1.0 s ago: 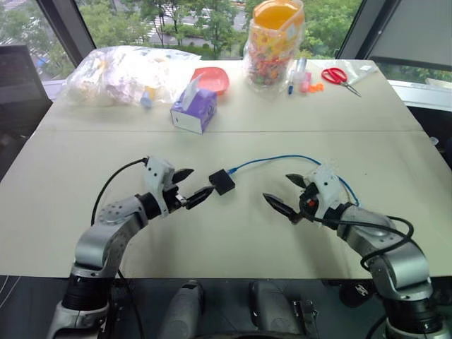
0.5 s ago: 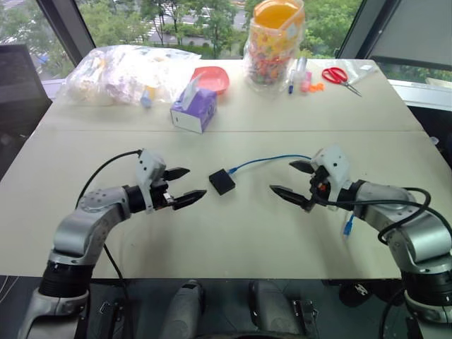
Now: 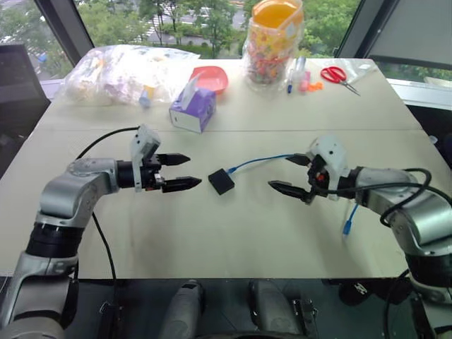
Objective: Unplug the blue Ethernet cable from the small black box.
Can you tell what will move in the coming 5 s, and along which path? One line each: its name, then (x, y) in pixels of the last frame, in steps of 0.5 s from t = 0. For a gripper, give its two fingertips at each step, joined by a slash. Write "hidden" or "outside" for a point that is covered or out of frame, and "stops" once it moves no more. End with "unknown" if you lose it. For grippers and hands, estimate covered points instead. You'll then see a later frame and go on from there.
small black box: (222, 182) (218, 182) (213, 182) (211, 176) (217, 160) (222, 144) (216, 155) (213, 156) (201, 169) stops
blue Ethernet cable: (315, 161) (311, 159) (307, 158) (305, 159) (312, 164) (318, 169) (313, 173) (311, 173) (313, 174) (316, 177) (316, 178)
left gripper: (191, 159)/(202, 180) (183, 165)/(194, 187) (176, 171)/(189, 194) (177, 167)/(190, 189) (188, 157)/(200, 177) (198, 148)/(210, 165) (213, 153)/(220, 165) (215, 157)/(220, 165) (202, 168)/(205, 177) stops
right gripper: (285, 158)/(268, 182) (256, 147)/(248, 174) (232, 151)/(228, 176) (225, 153)/(222, 175) (232, 145)/(231, 159) (240, 136)/(239, 143) (233, 143)/(234, 151) (230, 144)/(231, 152) (232, 141)/(223, 161) (223, 159)/(217, 172) (220, 161)/(215, 171)

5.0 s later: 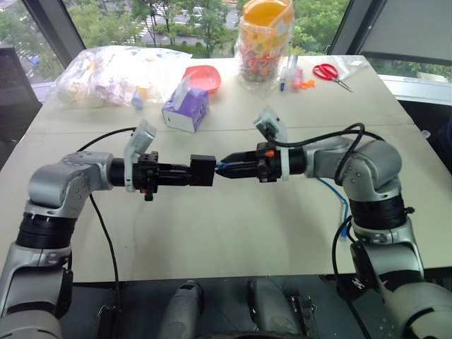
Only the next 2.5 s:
small black box: (203, 170) (203, 172) (203, 173) (194, 169) (220, 156) (228, 168)
blue Ethernet cable: (316, 178) (318, 178) (319, 180) (343, 177) (350, 172) (351, 172)
left gripper: (203, 170)/(206, 179) (203, 171)/(206, 180) (204, 172)/(207, 182) (195, 168)/(198, 177) (220, 155)/(225, 162) (227, 168)/(232, 174)
right gripper: (220, 161)/(215, 171) (220, 165)/(218, 169) (222, 166)/(219, 170) (259, 160)/(257, 164) (276, 138)/(263, 150) (283, 154)/(264, 172)

